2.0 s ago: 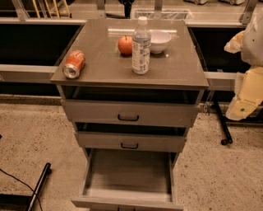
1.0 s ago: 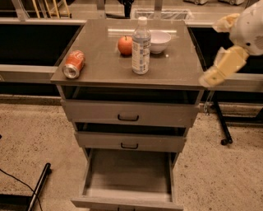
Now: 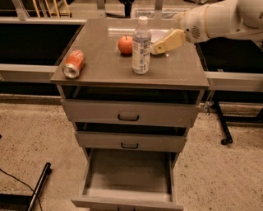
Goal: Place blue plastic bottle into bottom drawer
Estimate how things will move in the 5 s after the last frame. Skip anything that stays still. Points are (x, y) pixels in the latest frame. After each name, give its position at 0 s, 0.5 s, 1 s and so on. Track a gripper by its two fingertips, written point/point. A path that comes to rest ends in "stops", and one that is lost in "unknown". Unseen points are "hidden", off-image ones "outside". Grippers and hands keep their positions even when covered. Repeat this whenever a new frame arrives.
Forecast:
clear plastic bottle: (141, 48) (141, 48) (141, 48) (149, 48) (157, 48) (164, 68) (166, 82) (176, 105) (176, 111) (172, 122) (159, 148)
robot gripper: (152, 50)/(173, 17) (143, 45)/(158, 23) (133, 40)/(143, 29) (144, 42)/(152, 30) (155, 44)/(161, 31) (163, 68)/(169, 48) (164, 83)/(169, 63) (173, 107)/(175, 88) (173, 114)/(175, 95) (169, 124)/(170, 106) (157, 150)/(159, 133)

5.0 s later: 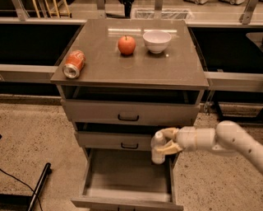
clear plastic bottle: (159, 148) (153, 156) (151, 161) (149, 163) (148, 165) (148, 168) (147, 170) (145, 173) (144, 176) (142, 179) (141, 179)
robot gripper: (157, 150)/(159, 133) (151, 158)/(154, 141) (148, 163)/(151, 147) (145, 165)/(150, 152) (144, 168)/(149, 155) (144, 170)/(149, 157) (144, 172)/(148, 159) (143, 175)/(146, 162) (141, 178)/(143, 165) (139, 182)/(141, 168) (139, 183)/(140, 166)

